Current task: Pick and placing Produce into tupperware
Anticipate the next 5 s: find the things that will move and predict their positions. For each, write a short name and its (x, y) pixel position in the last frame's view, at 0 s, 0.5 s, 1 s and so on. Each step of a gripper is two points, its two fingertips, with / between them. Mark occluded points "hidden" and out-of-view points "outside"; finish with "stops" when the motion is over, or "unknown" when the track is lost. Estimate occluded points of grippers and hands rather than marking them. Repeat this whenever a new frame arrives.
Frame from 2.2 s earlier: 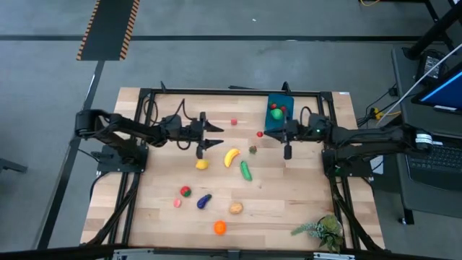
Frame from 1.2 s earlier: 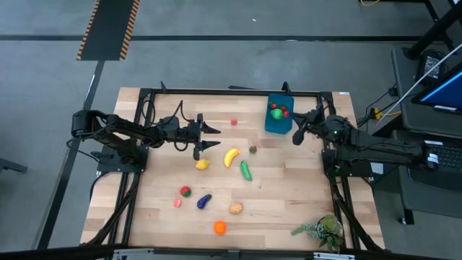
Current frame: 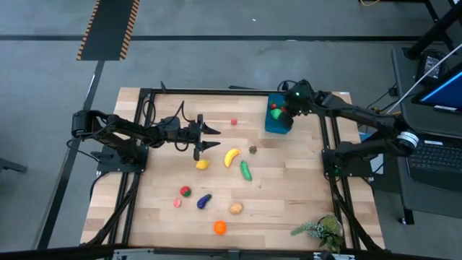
robot's right gripper: (284, 108)/(284, 108) (283, 113)/(283, 113) (285, 111)/(285, 110) (281, 107)/(282, 106) (278, 121)/(278, 121) (276, 132)/(276, 131) (276, 134)/(276, 133) (276, 134)/(276, 133) (276, 138)/(276, 130) stops

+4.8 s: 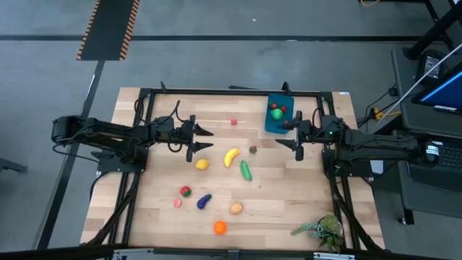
robot's left gripper: (214, 135)/(214, 144) (213, 132)/(214, 141) (212, 140)/(212, 149) (205, 148)/(206, 157) (207, 156)/(206, 165) (206, 153)/(206, 165) (204, 148)/(205, 165) (199, 150)/(202, 165) (200, 156)/(202, 171) stops
robot's right gripper: (275, 140)/(276, 128) (275, 140)/(276, 127) (275, 150)/(273, 138) (273, 150)/(271, 138) (273, 151)/(271, 139) stops

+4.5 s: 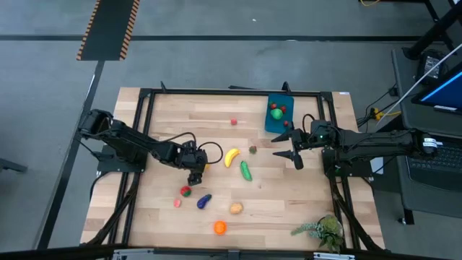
yellow lemon: (202, 165) hidden hidden hidden hidden hidden (214, 160) (230, 146) (232, 144) (240, 149) (245, 150)
robot's left gripper: (200, 157)/(203, 171) (201, 157)/(204, 170) (200, 157)/(203, 171) (200, 157)/(203, 171) (202, 160)/(204, 169) (203, 161)/(205, 168) (214, 157)/(216, 165) (232, 142)/(233, 151) (236, 141)/(236, 150) (243, 148)/(241, 156) (248, 150)/(245, 157)
robot's right gripper: (273, 154)/(271, 142) (273, 154)/(271, 142) (273, 154)/(271, 142) (273, 154)/(272, 143) (273, 154)/(272, 143) (274, 155)/(272, 143) (274, 155)/(272, 143) (273, 154)/(271, 143) (273, 153)/(271, 140) (269, 156)/(266, 143) (261, 150)/(260, 137)

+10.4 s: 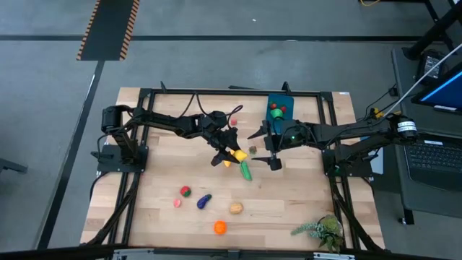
yellow lemon: (240, 155) (240, 155) (240, 155) (240, 155) (240, 156) (240, 157) (240, 156) (242, 152) (252, 146) (263, 137) (276, 129)
robot's left gripper: (243, 155)/(240, 162) (243, 155)/(240, 162) (243, 155)/(240, 162) (242, 155)/(239, 162) (242, 155)/(239, 162) (242, 156)/(239, 163) (243, 154)/(240, 162) (241, 151)/(237, 159) (235, 145)/(232, 154) (220, 141)/(218, 151) (216, 139)/(214, 150)
robot's right gripper: (252, 159)/(248, 139) (252, 159)/(248, 140) (247, 162)/(241, 145) (242, 166)/(237, 149) (238, 168)/(232, 152) (235, 164)/(231, 153) (235, 161)/(232, 152) (237, 158)/(235, 148) (244, 152)/(243, 142) (258, 140)/(259, 130) (267, 133)/(270, 123)

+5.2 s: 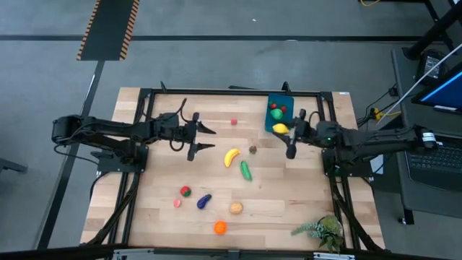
yellow lemon: (281, 129) (290, 124) (298, 113) (295, 111) (290, 112) (285, 113) (284, 115) (284, 117) stops
robot's left gripper: (216, 134)/(215, 145) (212, 128)/(212, 139) (211, 127)/(211, 138) (211, 127)/(211, 138) (211, 127)/(211, 138) (211, 127)/(211, 138) (211, 127)/(211, 138) (211, 128)/(211, 139) (210, 126)/(211, 136) (207, 128)/(208, 139) (207, 131)/(207, 142)
robot's right gripper: (273, 132)/(276, 123) (282, 126)/(287, 117) (291, 110)/(298, 104) (283, 114)/(289, 107) (278, 115)/(283, 107) (280, 117)/(284, 110) (280, 119)/(285, 111) (280, 119)/(286, 109) (277, 121)/(284, 110) (277, 140)/(278, 127) (275, 144)/(276, 132)

